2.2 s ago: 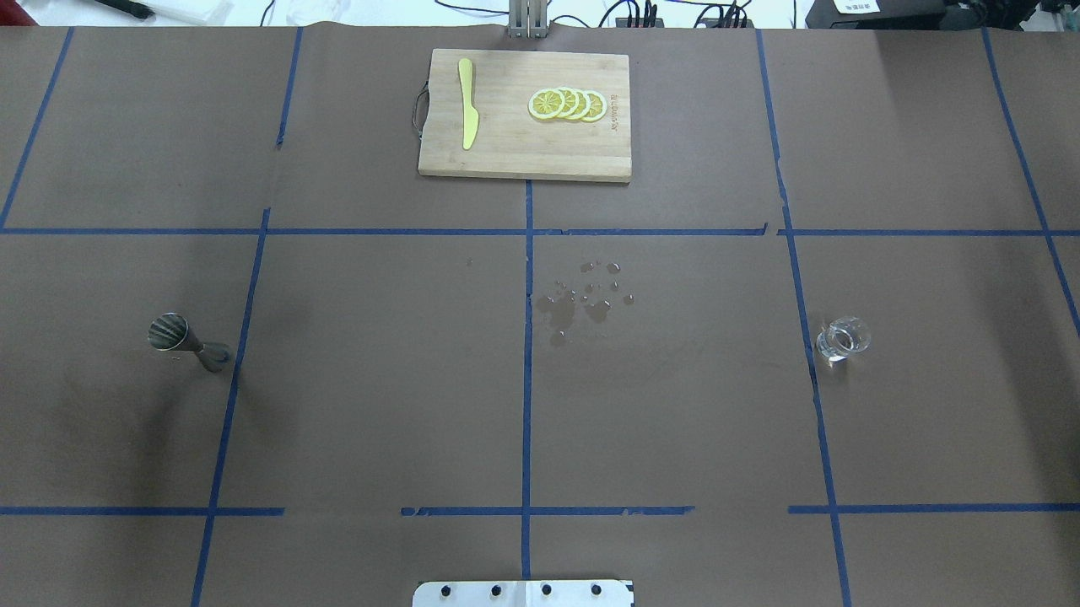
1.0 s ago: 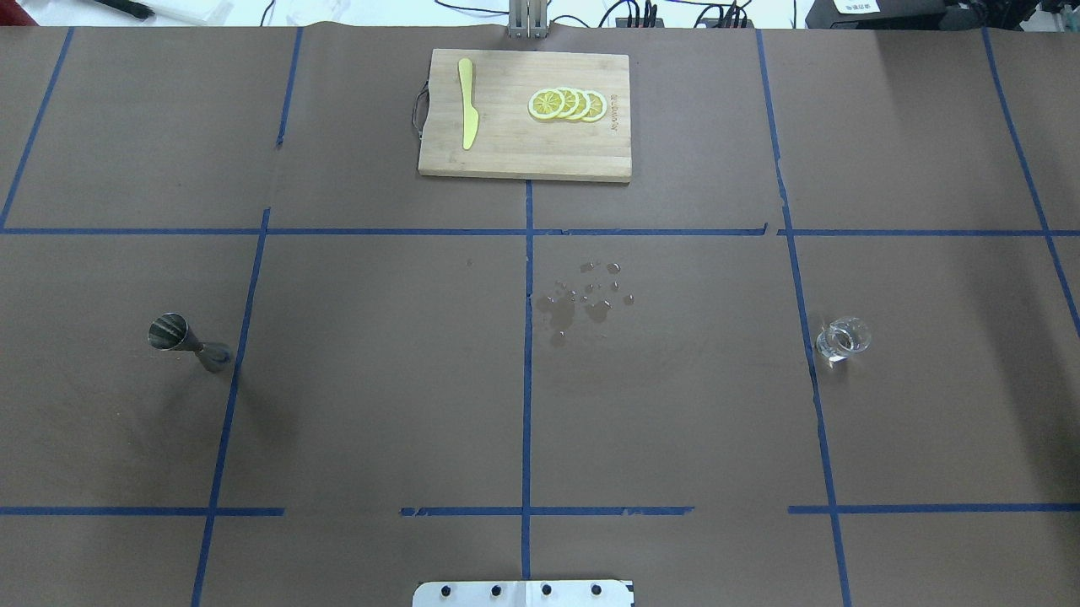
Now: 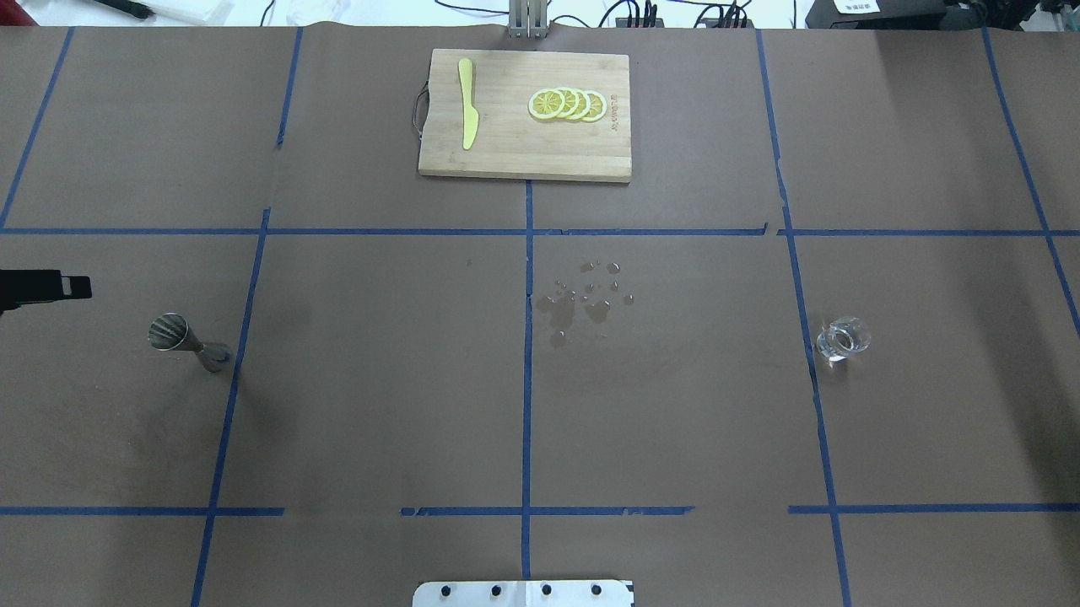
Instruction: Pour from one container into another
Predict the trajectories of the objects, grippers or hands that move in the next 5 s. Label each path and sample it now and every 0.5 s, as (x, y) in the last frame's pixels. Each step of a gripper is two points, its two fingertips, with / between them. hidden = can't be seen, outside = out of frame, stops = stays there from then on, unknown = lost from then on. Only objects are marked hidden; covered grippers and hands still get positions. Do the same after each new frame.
steel double-cone jigger: (186, 341) (186, 341) (186, 341) (186, 341) (186, 341) (186, 341) (186, 341) (185, 340) (181, 336) (192, 327) (203, 319)
robot's left gripper: (24, 302)/(88, 294) (97, 355)/(168, 345) (114, 370)/(186, 358) (142, 356)/(210, 344) (159, 340)/(225, 328) (177, 339)/(240, 327) (189, 344)/(238, 335) (186, 343)/(222, 337) (183, 340)/(206, 336) (192, 336)/(207, 333) (212, 323)/(226, 320)
robot's right gripper: outside (1070, 248)/outside (956, 295)/(1037, 305) (881, 333)/(964, 340) (868, 350)/(951, 357) (856, 370)/(938, 377) (840, 387)/(921, 395) (837, 391)/(919, 398) (838, 398)/(920, 405) (837, 407)/(919, 412) (829, 409)/(910, 411)

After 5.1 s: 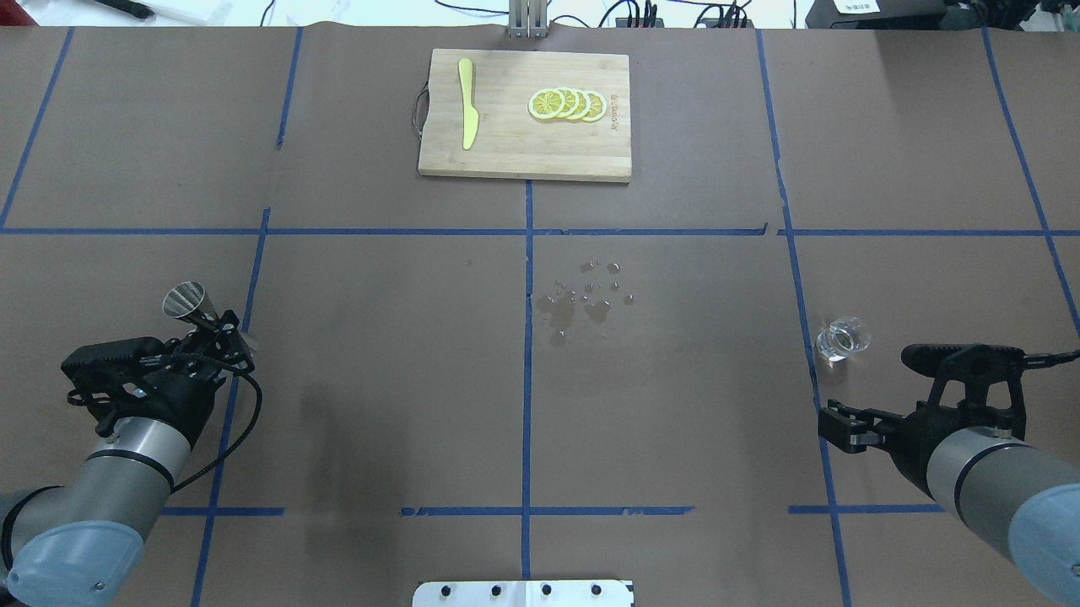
steel double-cone jigger: (206, 317) (233, 311) (264, 314) (281, 319) (293, 322) (293, 319) (291, 316) (290, 315) (290, 315) stops
robot's left gripper: (217, 321)/(232, 318) (243, 311)/(258, 311) (277, 314)/(292, 315) (285, 317)/(300, 318) (307, 324)/(321, 327) (305, 318)/(319, 321) (304, 315)/(318, 319) stops
robot's right gripper: (828, 407)/(910, 409) (815, 387)/(890, 386) (824, 368)/(896, 364) (826, 362)/(895, 357) (824, 367)/(890, 361) (812, 359)/(877, 351) (818, 341)/(884, 335) (804, 332)/(869, 326) (805, 331)/(865, 325) (810, 329)/(855, 325) (816, 311)/(850, 307)

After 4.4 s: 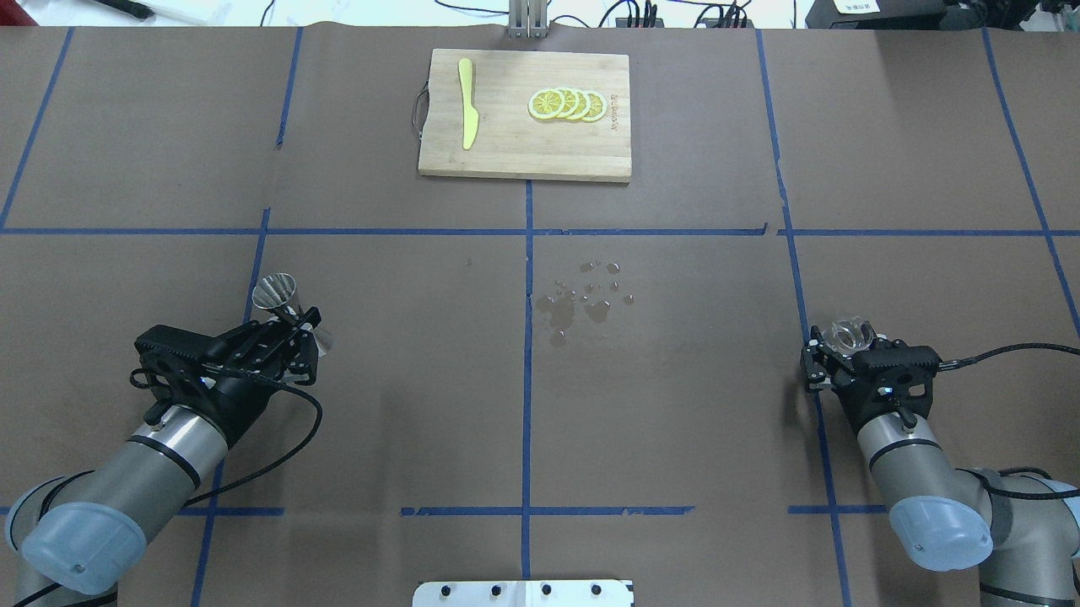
steel double-cone jigger: (290, 314) (295, 311) (324, 310) (364, 308) (424, 298) (465, 284) (500, 275) (531, 273) (553, 271) (560, 282) (564, 285)
small clear glass cup: (847, 339) (849, 324) (835, 296) (805, 266) (725, 240) (655, 238) (626, 241) hidden hidden hidden hidden
robot's left gripper: (302, 312)/(316, 315) (308, 310)/(322, 313) (311, 308)/(325, 311) (381, 309)/(395, 313) (430, 300)/(444, 305) (475, 283)/(488, 291) (496, 282)/(508, 290) (528, 281)/(541, 290) (551, 281)/(563, 290) (557, 295)/(569, 304) (565, 299)/(576, 308)
robot's right gripper: (808, 329)/(858, 325) (816, 315)/(850, 311) (812, 287)/(848, 283) (771, 263)/(807, 251) (692, 245)/(727, 228) (622, 249)/(653, 224) (596, 262)/(623, 231) (598, 251)/(622, 216) (599, 243)/(621, 206) stops

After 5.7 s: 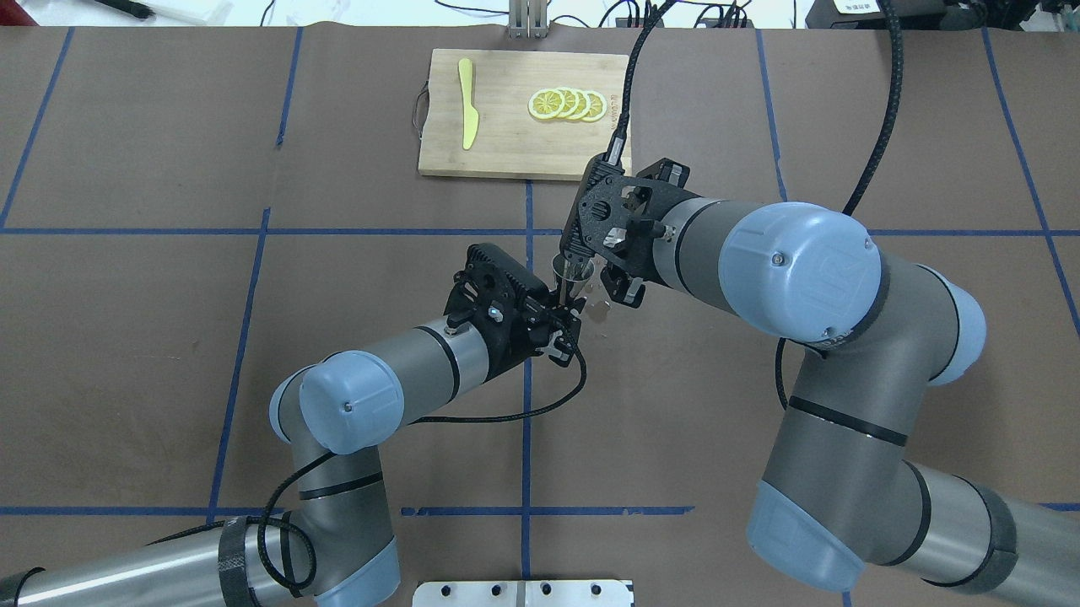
robot's right gripper: (600, 246)/(614, 205) (595, 251)/(608, 210) (594, 250)/(606, 209) (589, 246)/(598, 204) (591, 247)/(599, 204) (597, 241)/(602, 199) (600, 235)/(603, 193) (599, 233)/(601, 190) (594, 239)/(598, 196) (584, 252)/(592, 211) (581, 239)/(594, 197)

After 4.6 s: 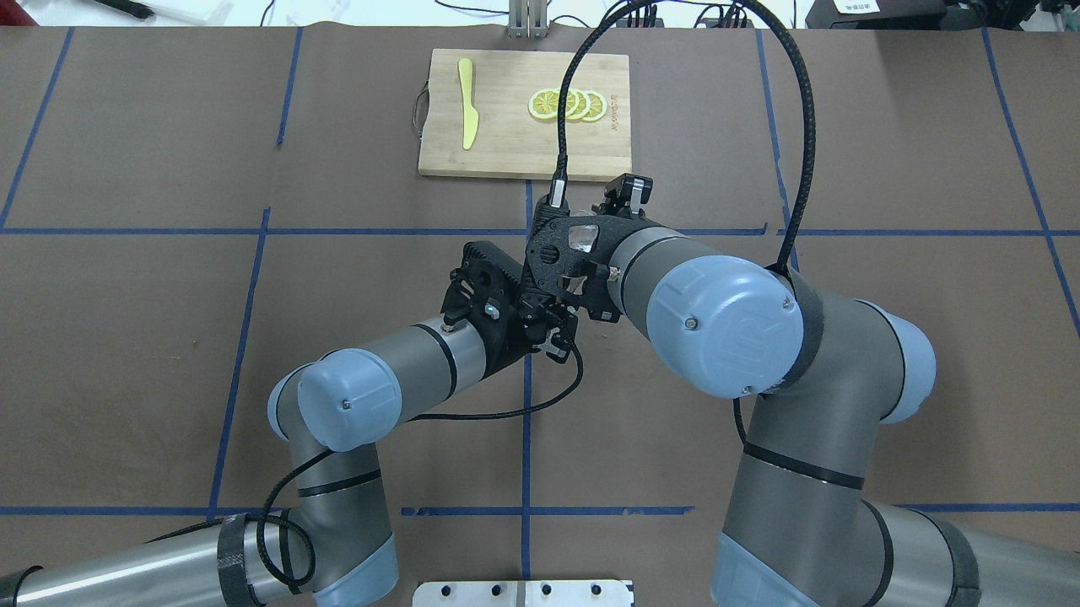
steel double-cone jigger: hidden (564, 283) (560, 271) (557, 257) (523, 237) (421, 223) (302, 222) (215, 228) (177, 252) (172, 271) (172, 277)
small clear glass cup: hidden hidden hidden (670, 192) (730, 203) (775, 212) (834, 234) (874, 244) (887, 242) (891, 246) (885, 263)
robot's left gripper: (564, 296)/(576, 305) (563, 295)/(575, 304) (561, 287)/(573, 296) (556, 271)/(568, 280) (527, 254)/(540, 261) (430, 231)/(444, 236) (309, 230)/(323, 232) (205, 225)/(220, 224) (177, 250)/(192, 248) (178, 273)/(194, 273) (176, 279)/(192, 278)
robot's right gripper: (583, 253)/(592, 211) (581, 235)/(595, 193) (607, 198)/(630, 159) (651, 205)/(683, 174) (697, 215)/(732, 194) (733, 216)/(769, 208) (798, 242)/(834, 240) (837, 240)/(874, 241) (850, 236)/(887, 237) (851, 241)/(887, 245) (845, 259)/(881, 264)

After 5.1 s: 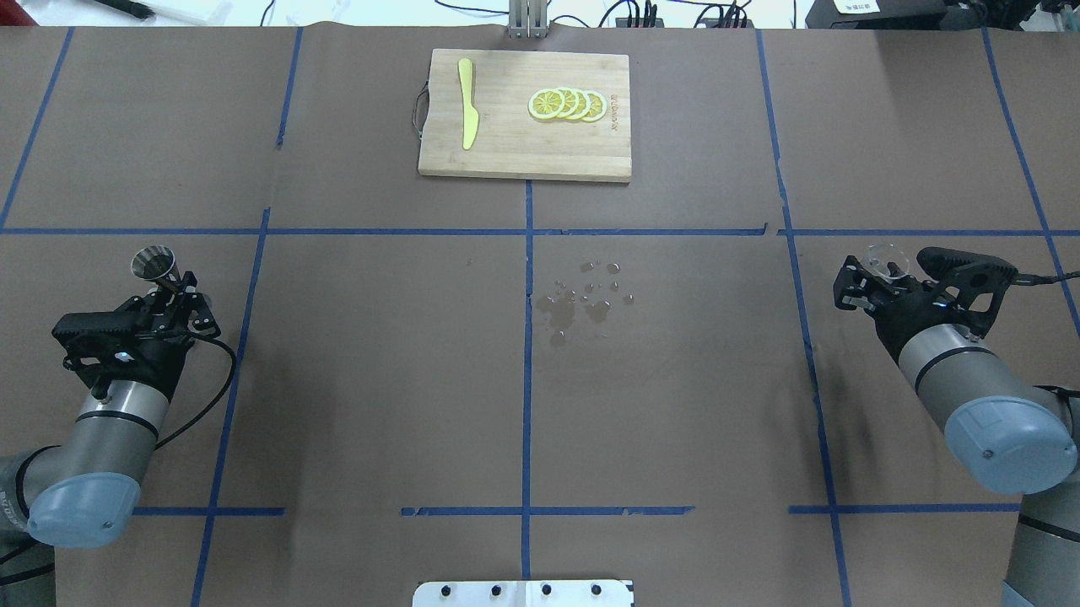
steel double-cone jigger: (172, 278) (165, 289) (157, 291) (160, 298) (165, 303) stops
small clear glass cup: (884, 266) (881, 270) (881, 270) (881, 270) (881, 270) (881, 270) (881, 271) (882, 272) (879, 282) (873, 298) (867, 314)
robot's left gripper: (175, 280)/(191, 279) (171, 289)/(186, 288) (162, 288)/(177, 286) (164, 296)/(179, 295) (167, 299)/(182, 297) (165, 301)/(188, 299) (157, 305)/(200, 301) (160, 324)/(225, 321) (145, 338)/(213, 340) (149, 360)/(216, 368) (144, 373)/(211, 387)
robot's right gripper: (844, 261)/(879, 267) (841, 264)/(877, 270) (841, 264)/(876, 270) (841, 264)/(876, 270) (841, 264)/(876, 270) (841, 264)/(876, 270) (841, 264)/(876, 270) (843, 265)/(878, 271) (843, 267)/(878, 273) (844, 275)/(878, 281) (837, 298)/(869, 302)

